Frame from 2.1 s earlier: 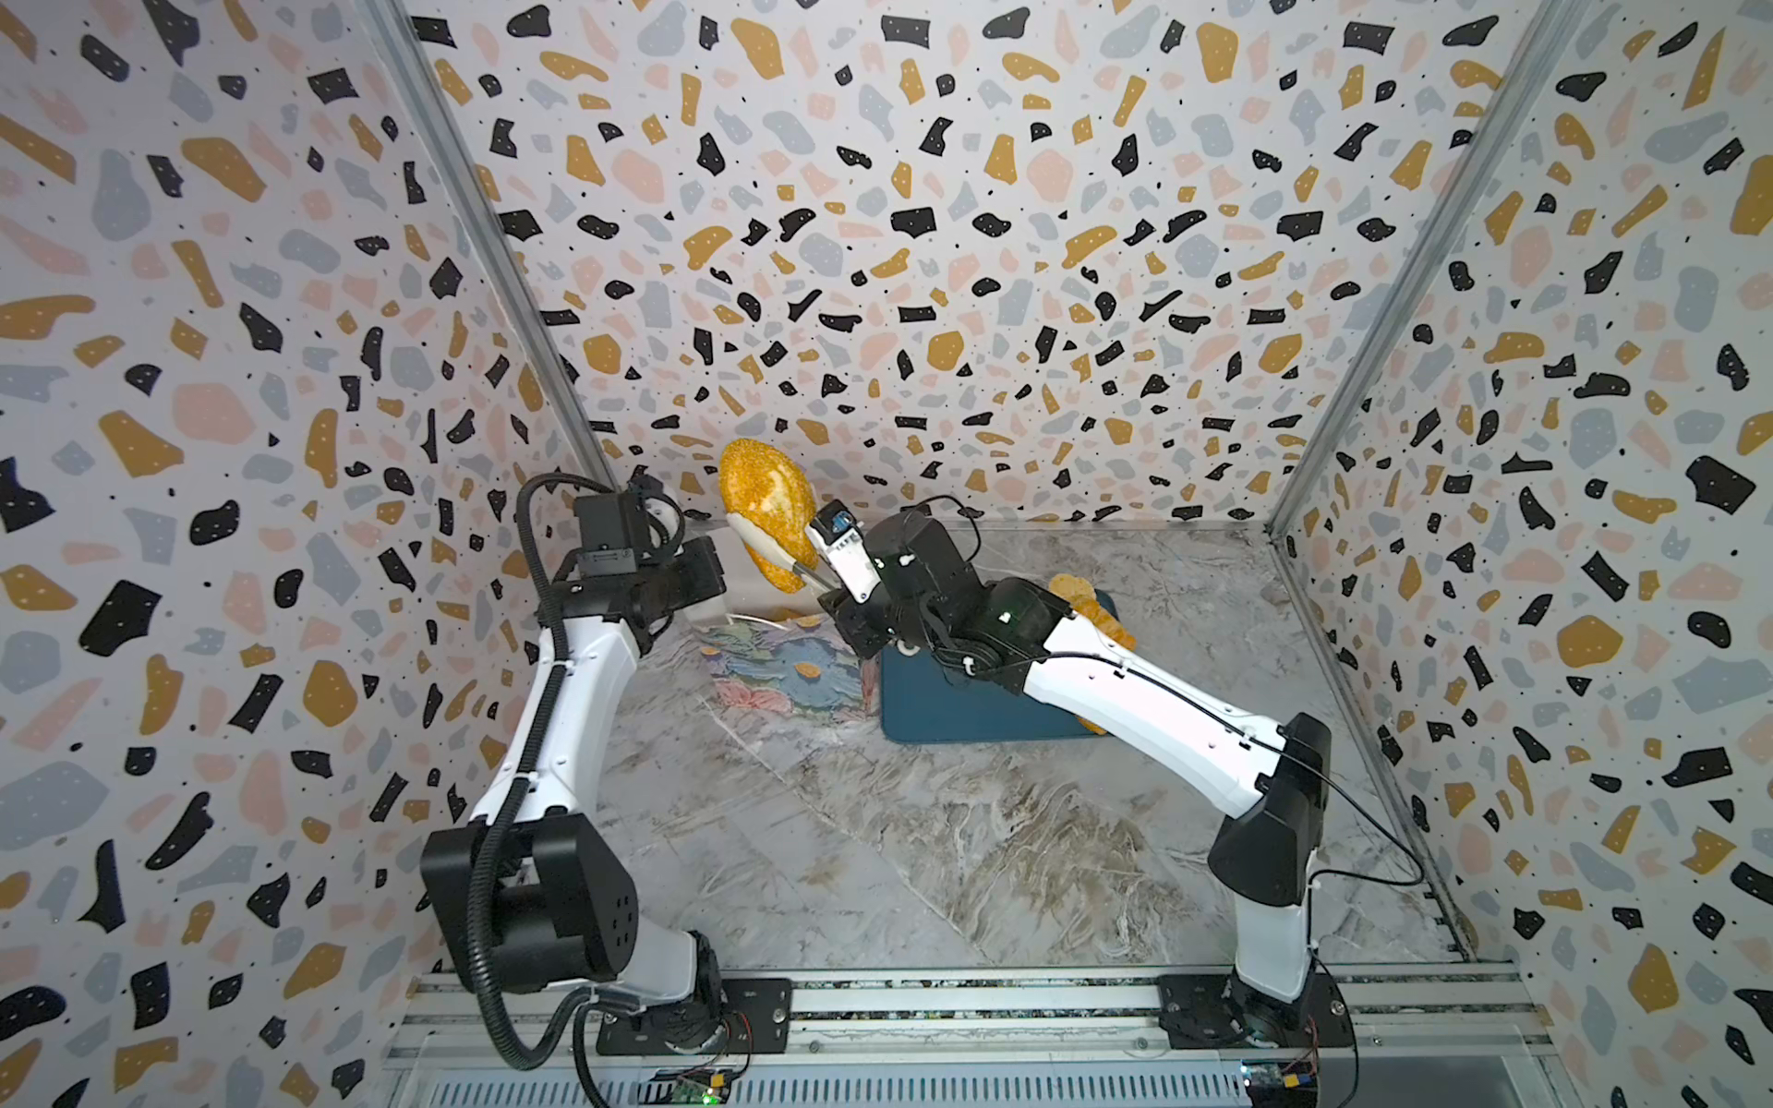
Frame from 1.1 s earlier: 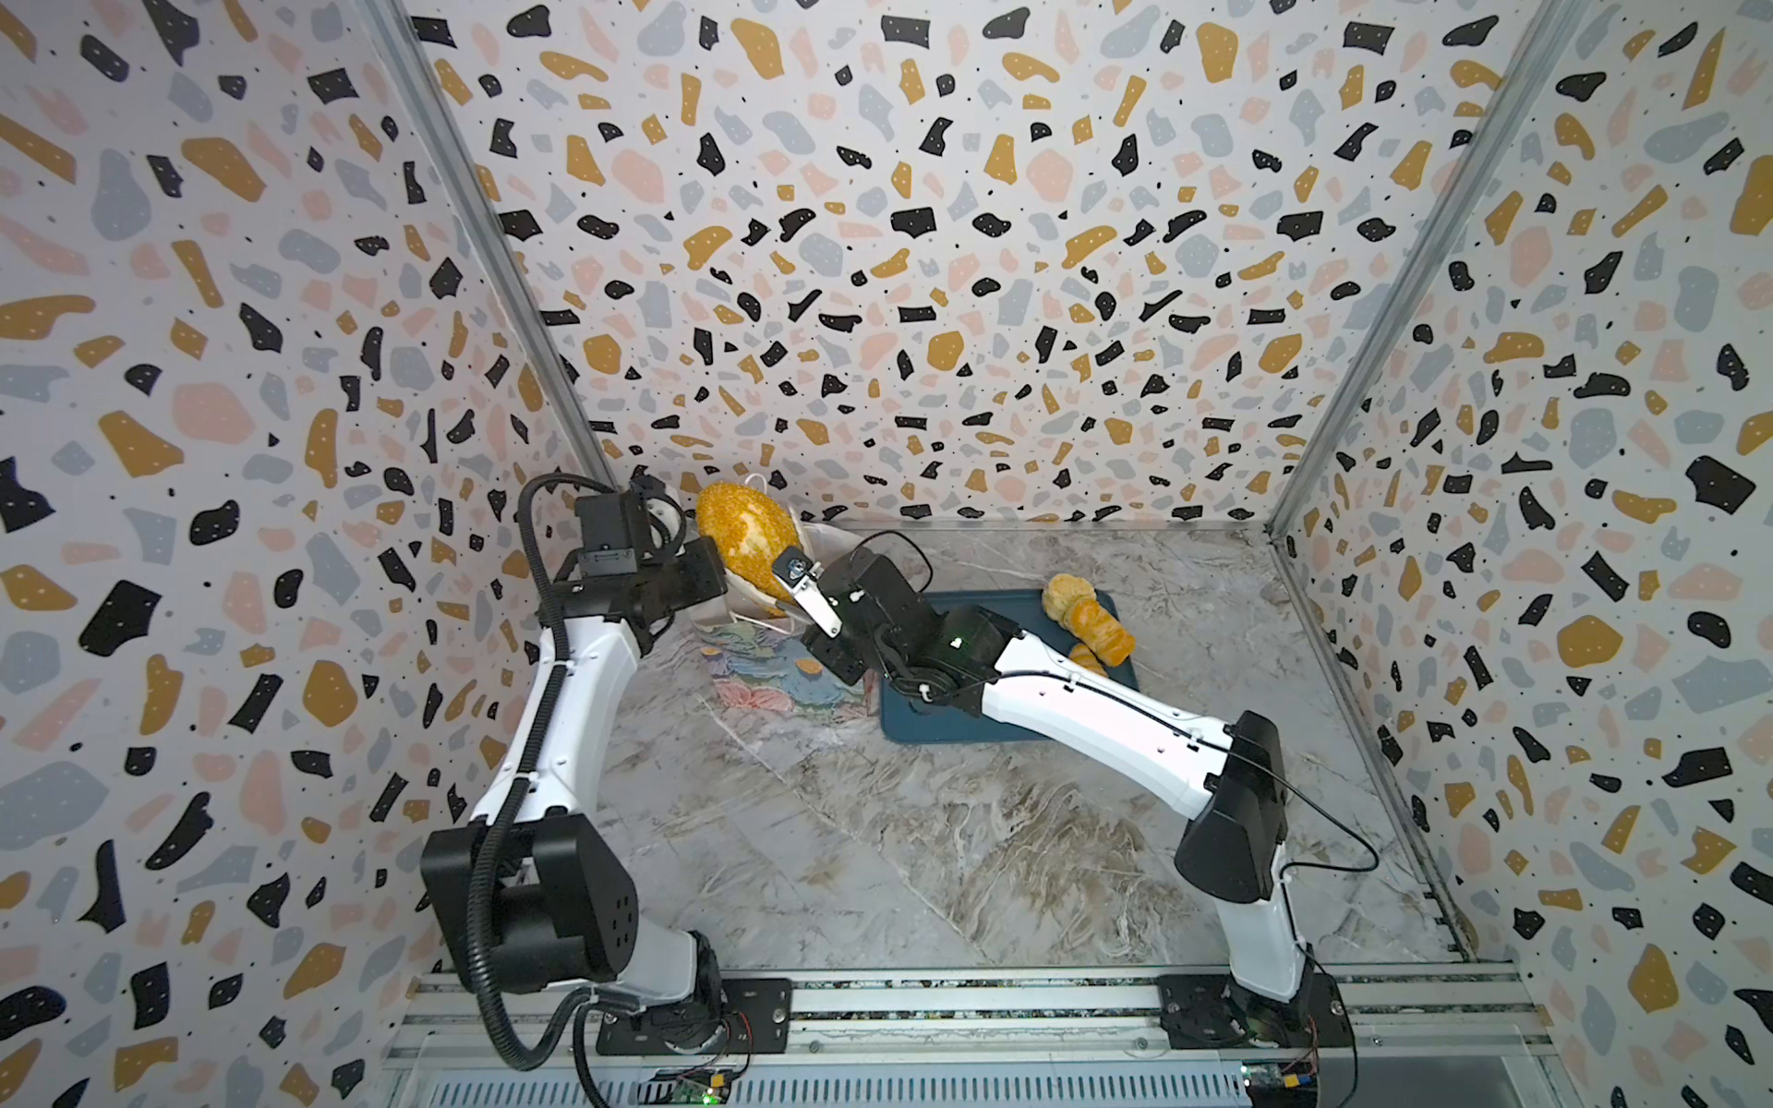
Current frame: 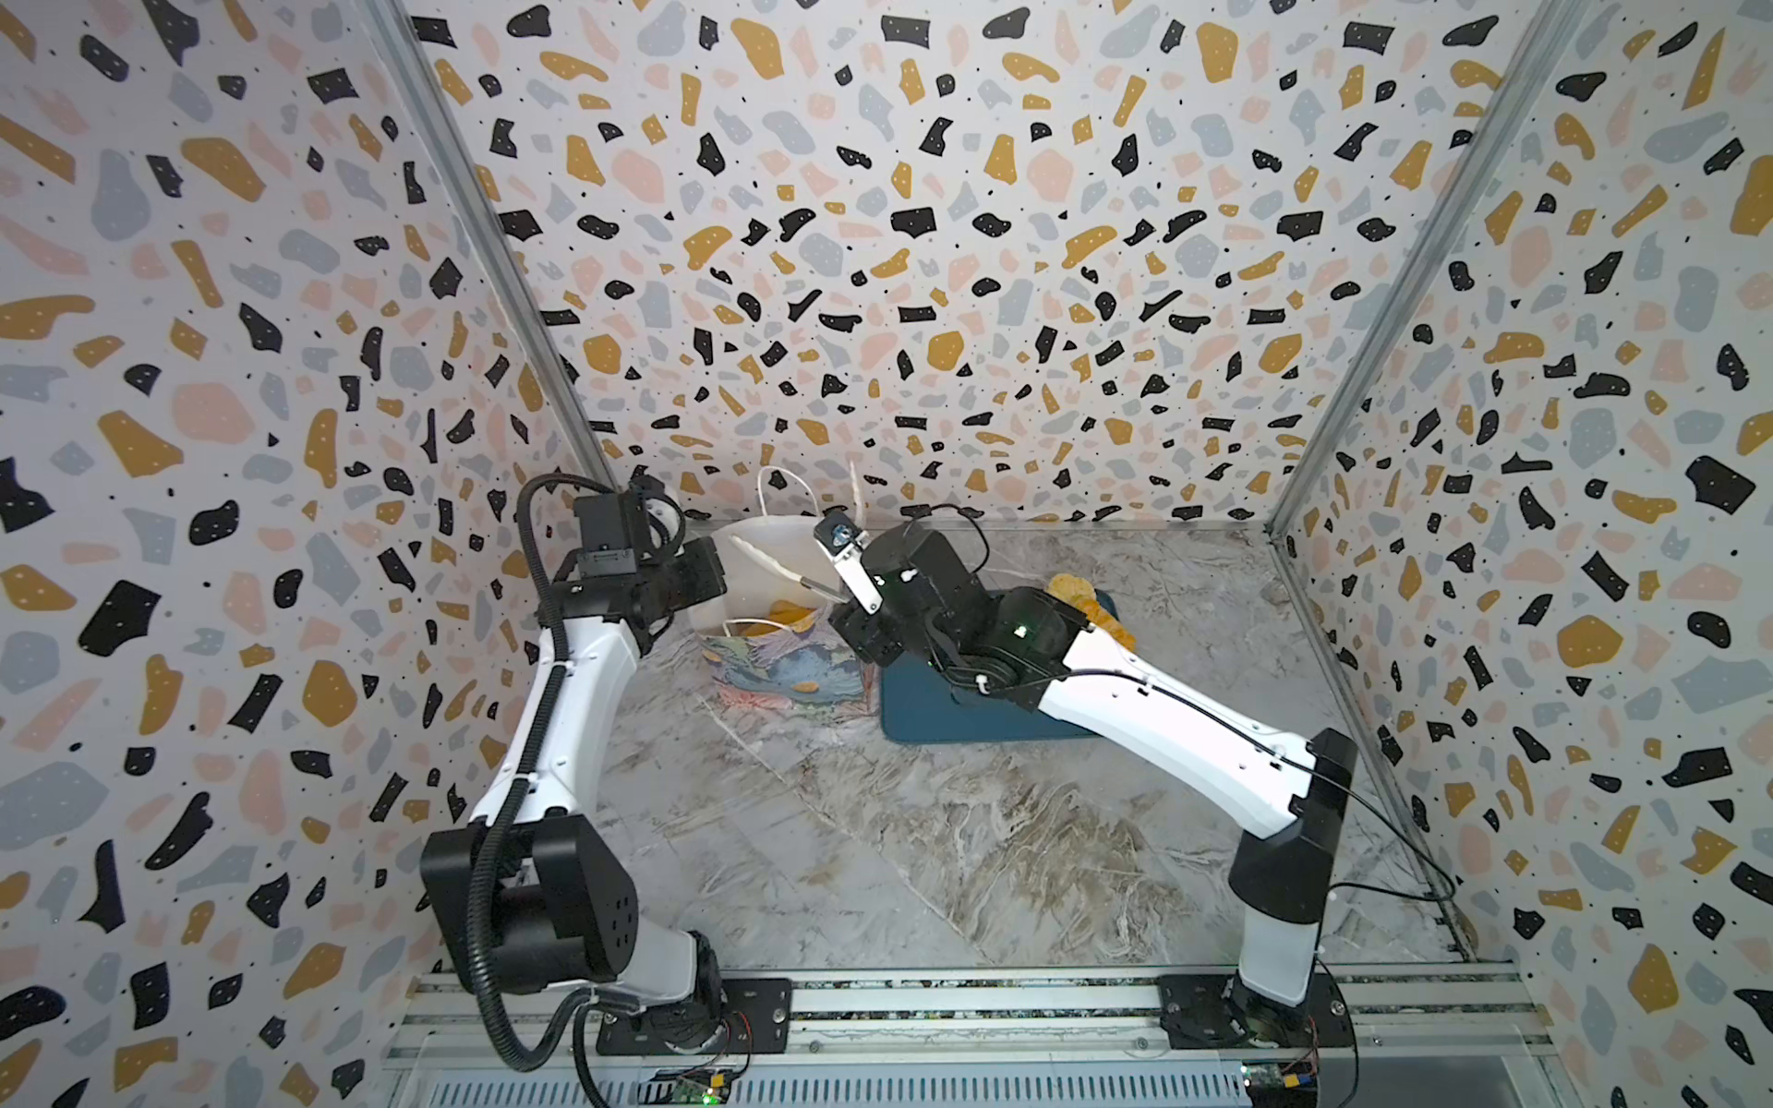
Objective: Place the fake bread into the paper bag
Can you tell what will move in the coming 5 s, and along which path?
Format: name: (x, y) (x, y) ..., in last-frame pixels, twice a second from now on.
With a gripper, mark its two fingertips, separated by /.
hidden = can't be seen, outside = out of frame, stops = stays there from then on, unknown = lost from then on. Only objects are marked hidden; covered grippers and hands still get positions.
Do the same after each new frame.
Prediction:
robot's right gripper: (839, 607)/(884, 567) (897, 610)/(947, 576) (989, 628)/(1041, 605) (1021, 650)/(1074, 633) (1071, 667)/(1124, 658) (1102, 704)/(1155, 701) (1106, 730)/(1158, 729) (1102, 745)/(1151, 743) (1094, 740)/(1139, 736) (1093, 739)/(1126, 734) (1096, 738)/(1118, 735)

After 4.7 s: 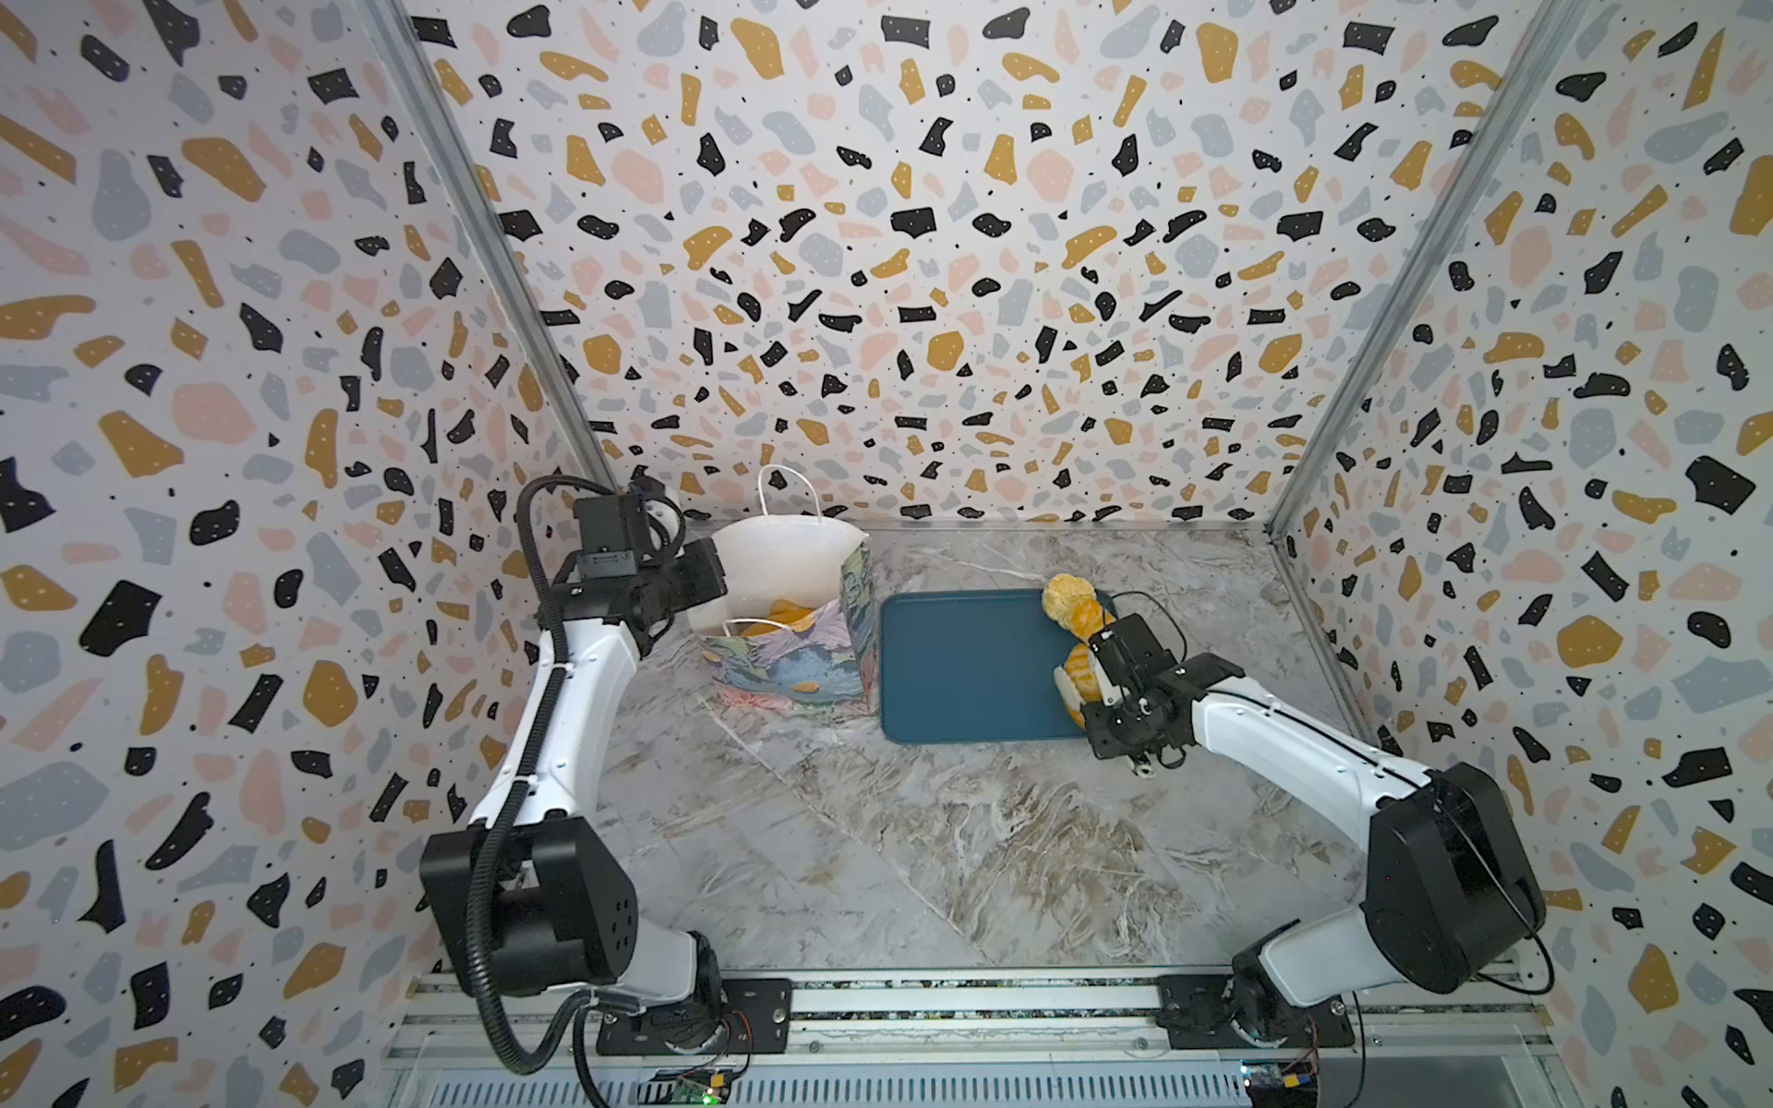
golden croissant: (1086, 690) (1083, 687) (1080, 684) (1070, 680) (1064, 676) (1049, 651) (1017, 607) (969, 568) (899, 542) (835, 522) (805, 544)
robot's right gripper: (1095, 738)/(1122, 734) (1097, 736)/(1117, 733) (1096, 735)/(1115, 733) (1087, 729)/(1104, 727) (1083, 729)/(1100, 727) (1070, 718)/(1086, 715) (1043, 671)/(1059, 667) (995, 640)/(1012, 635) (936, 620)/(954, 613) (872, 602)/(889, 593) (841, 607)/(857, 598)

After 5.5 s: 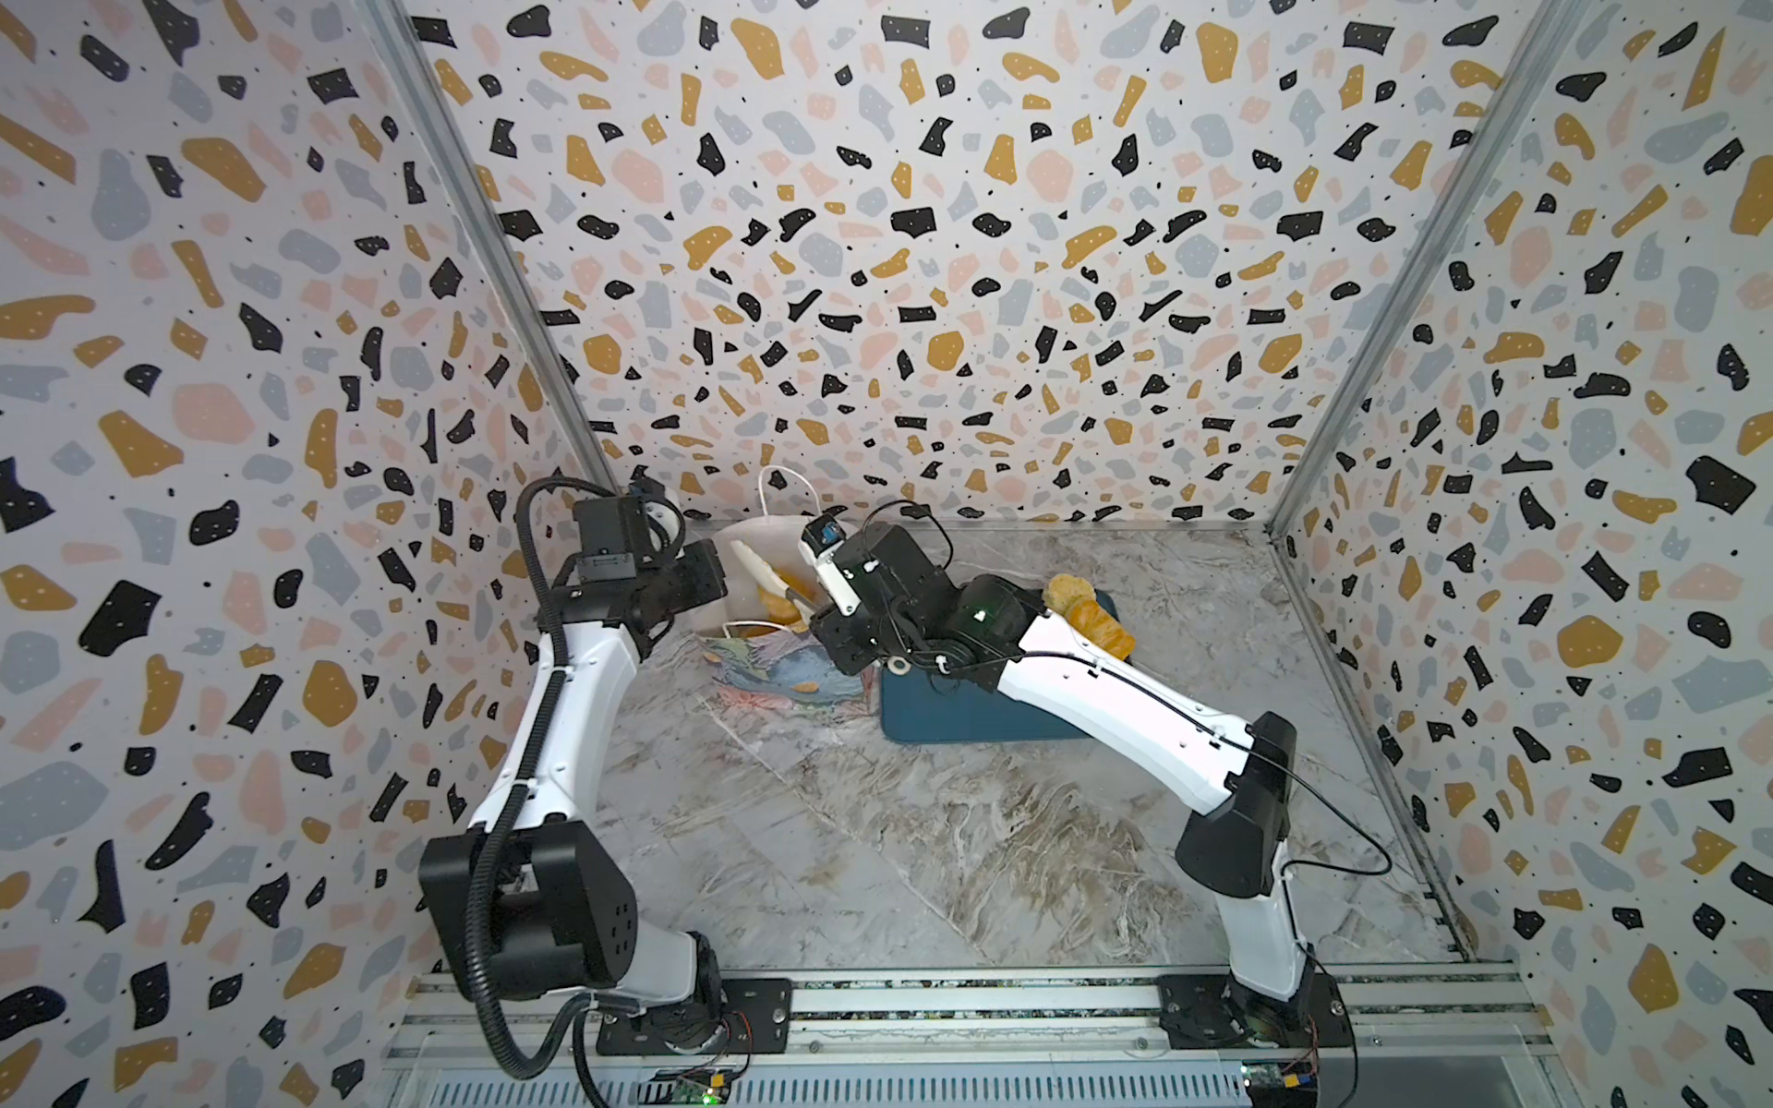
golden croissant: (787, 587) (779, 623) stops
robot's right gripper: (813, 628)/(845, 608) (815, 622)/(850, 600) (870, 601)/(912, 576) (951, 620)/(994, 596) (1038, 643)/(1080, 626) (1071, 671)/(1111, 657) (1099, 687)/(1139, 675) (1112, 693)/(1152, 683) (1113, 698)/(1152, 688) stops

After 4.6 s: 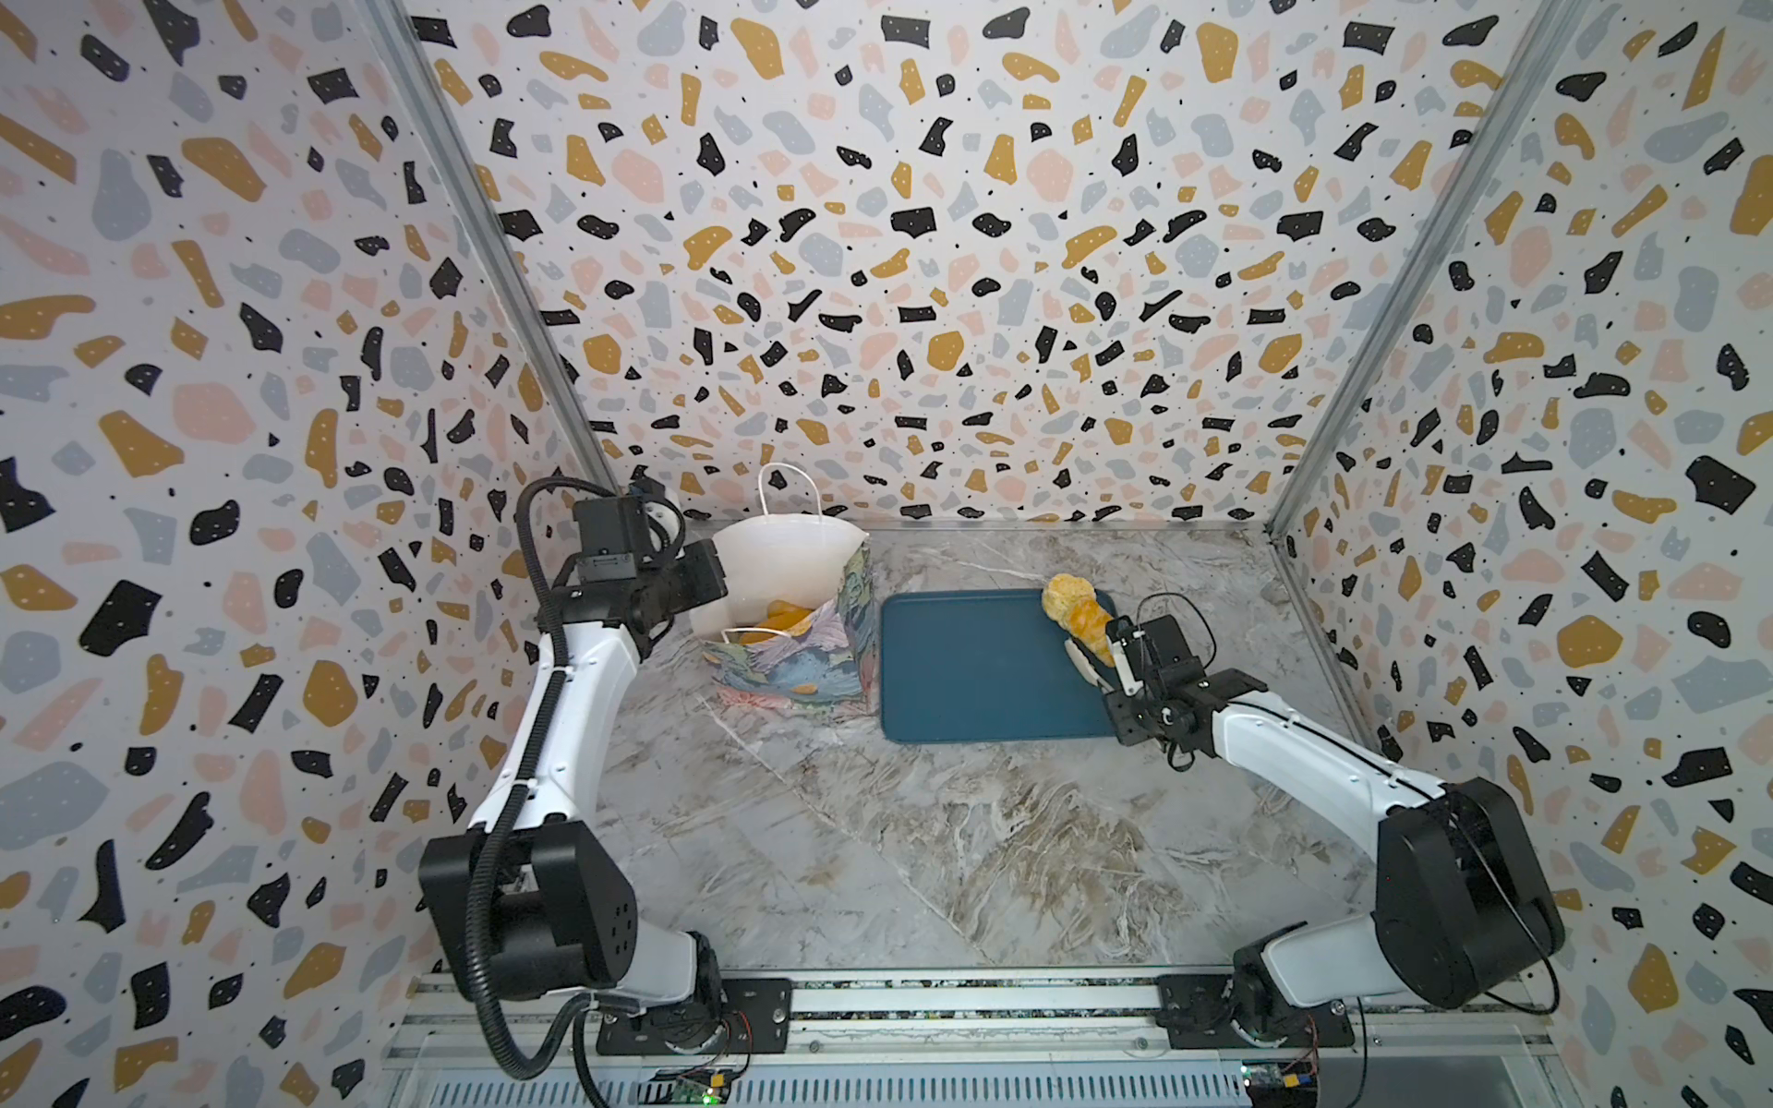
ridged orange bread roll: (1100, 632) (1100, 632) (1100, 632) (1103, 628) (1110, 629) (1112, 629) (1108, 624) (1098, 620) (1068, 608) (1041, 594) (1017, 578)
robot's right gripper: (1117, 713)/(1155, 701) (1117, 705)/(1152, 691) (1119, 703)/(1152, 688) (1126, 698)/(1144, 690) (1129, 715)/(1145, 710) (1124, 718)/(1140, 715) (1115, 713)/(1131, 711) (1099, 710)/(1115, 709) (1064, 701)/(1078, 699) (1046, 691)/(1060, 688) (1019, 680)/(1034, 677)

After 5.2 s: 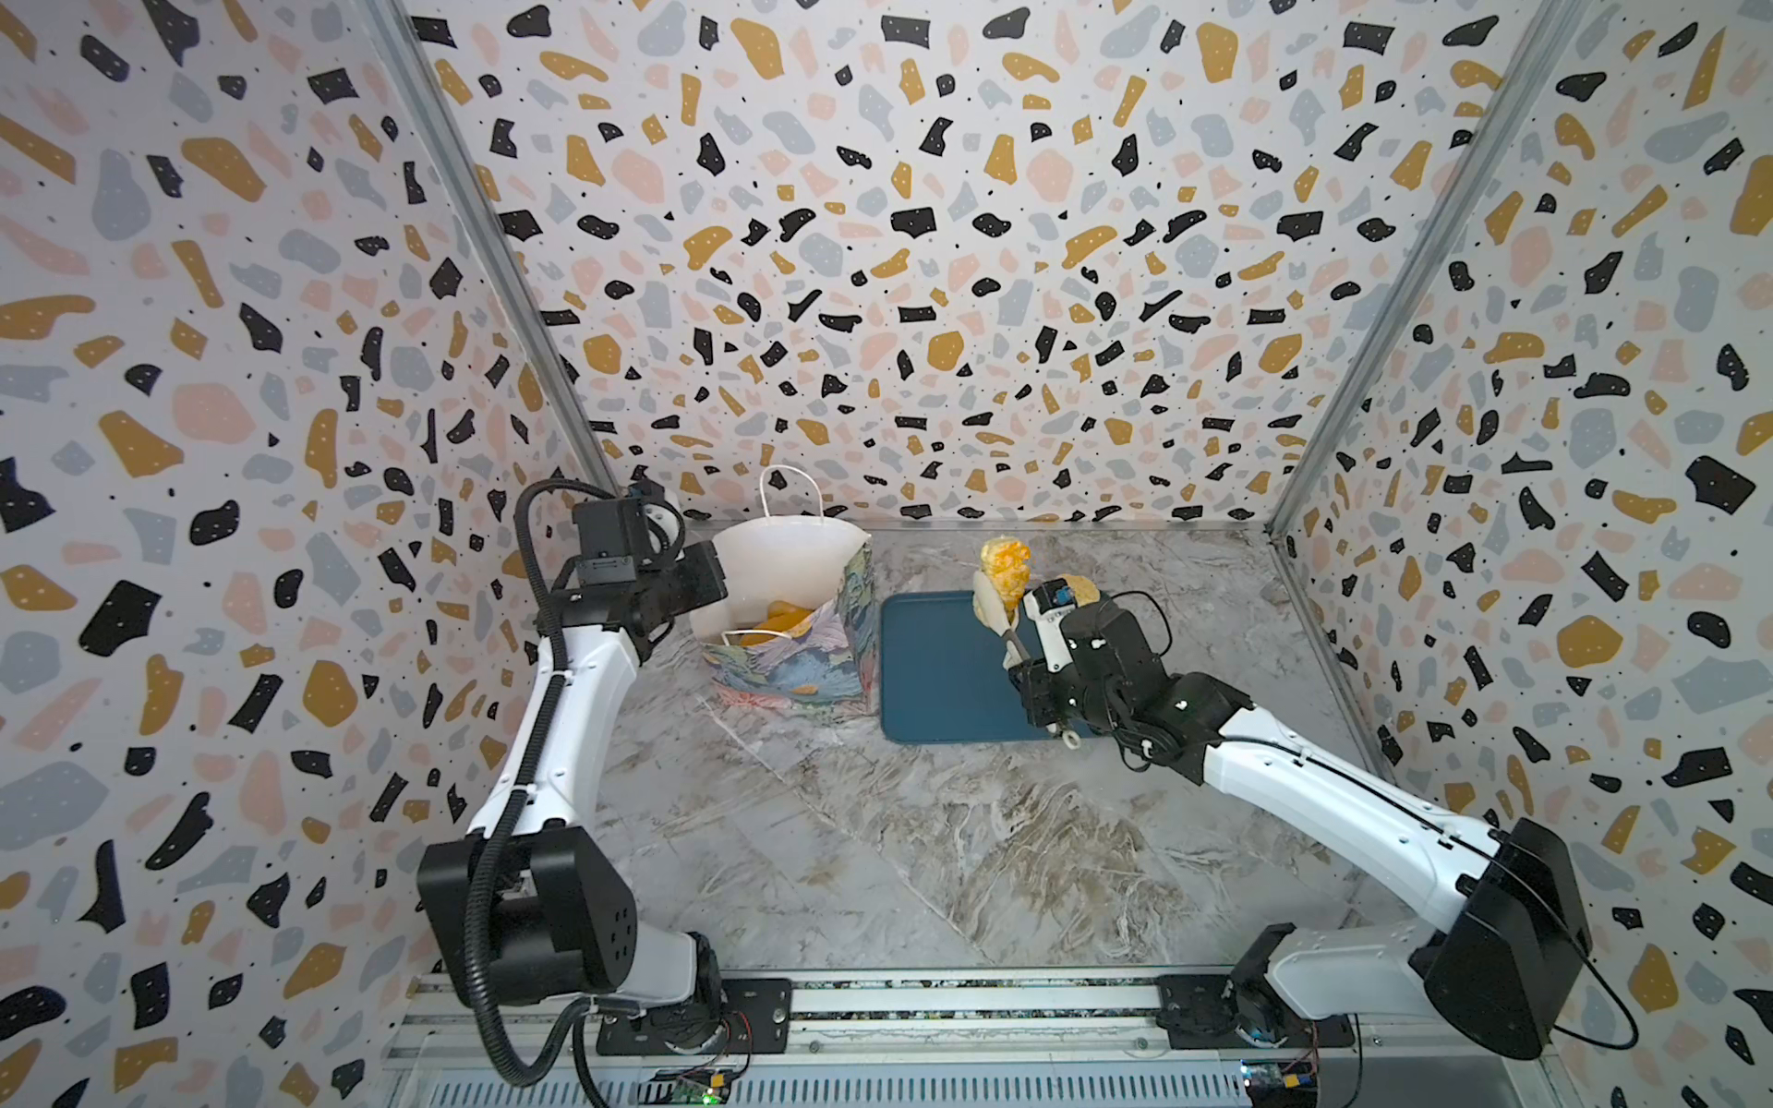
ridged orange bread roll: (1006, 571) (986, 551) (958, 532) (911, 524) (837, 507) (789, 538) (767, 587) (748, 601) stops
robot's right gripper: (1012, 674)/(1026, 670) (993, 662)/(1008, 657) (968, 648)/(982, 643) (926, 642)/(940, 637) (864, 627)/(878, 619) (823, 636)/(847, 621) (818, 641)/(856, 616) (859, 637)/(900, 613) (950, 651)/(995, 631) (1010, 658)/(1055, 646) (1050, 662)/(1093, 654)

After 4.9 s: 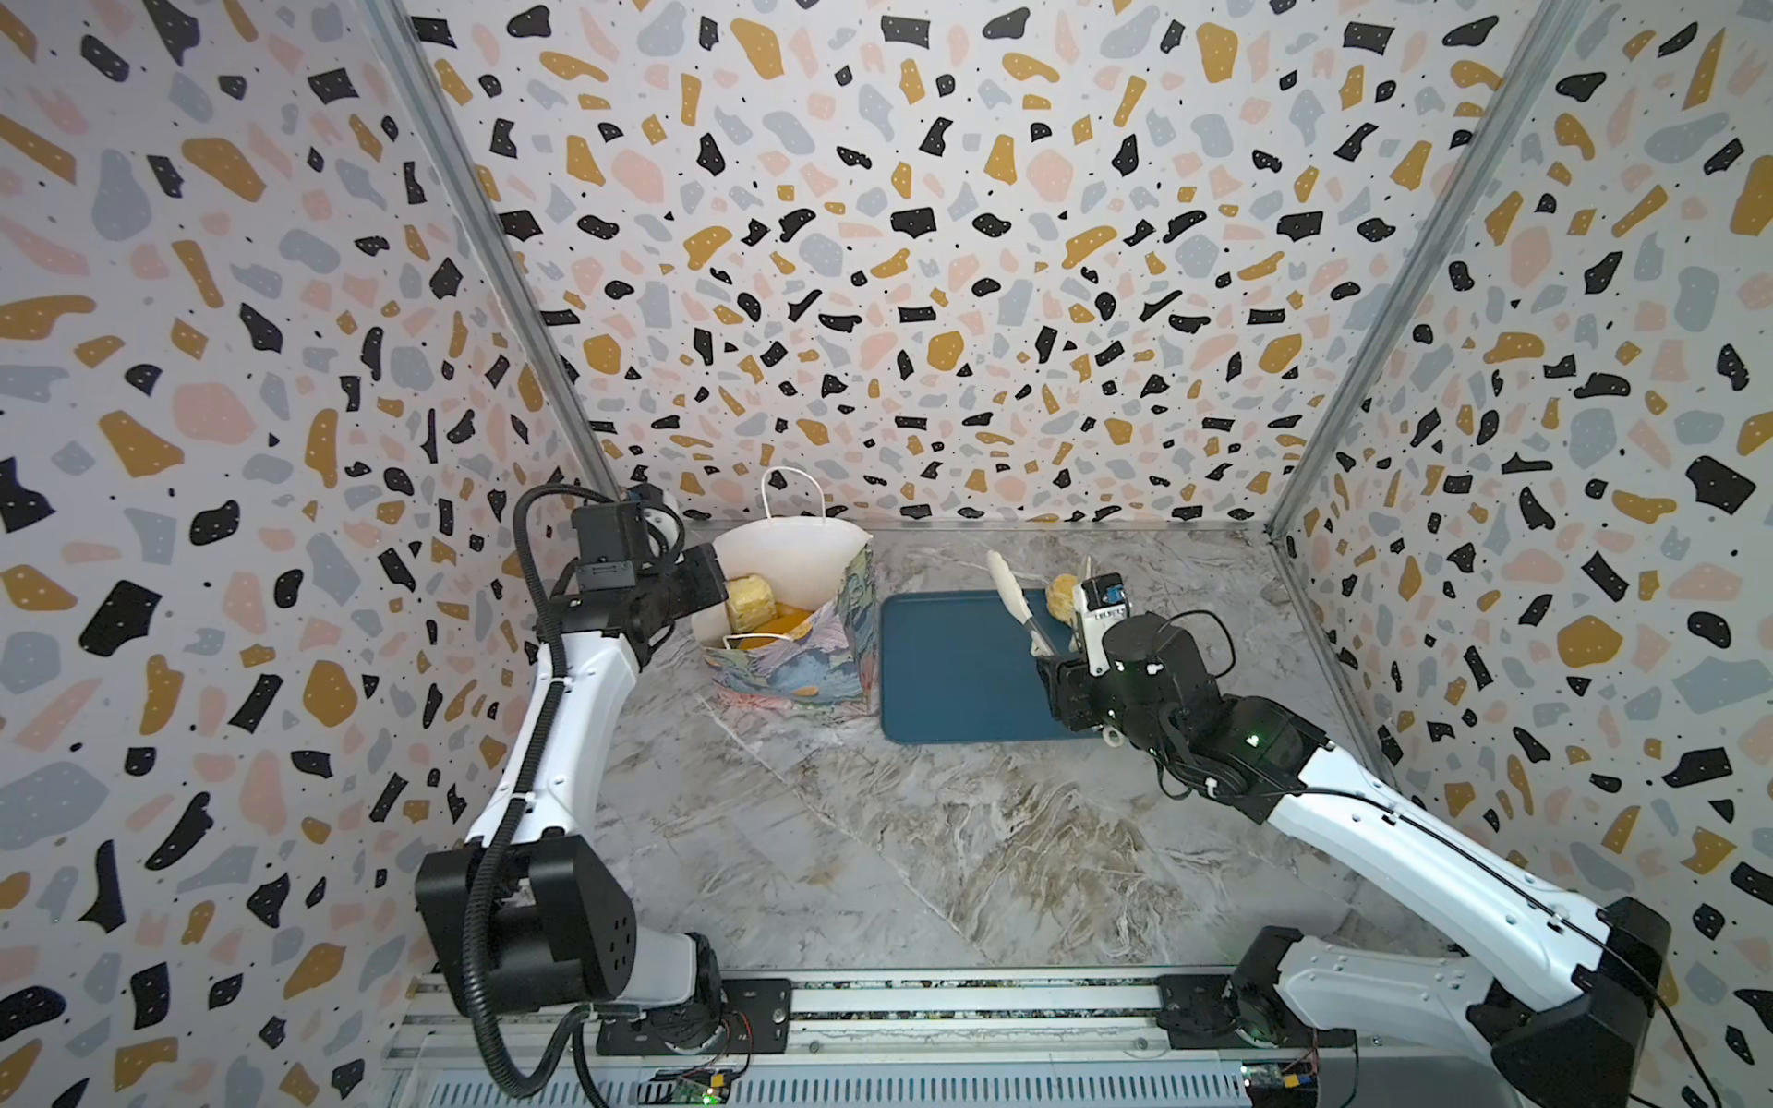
robot's right gripper: (1042, 662)/(1085, 653) (1075, 650)/(1119, 647) (1087, 665)/(1129, 664) (1077, 678)/(1118, 677) (1075, 678)/(1116, 677) (1067, 667)/(1106, 667) (1068, 659)/(1103, 660) (1069, 658)/(1104, 659) (1074, 661)/(1109, 661) (1081, 666)/(1104, 666) (1090, 665)/(1113, 665)

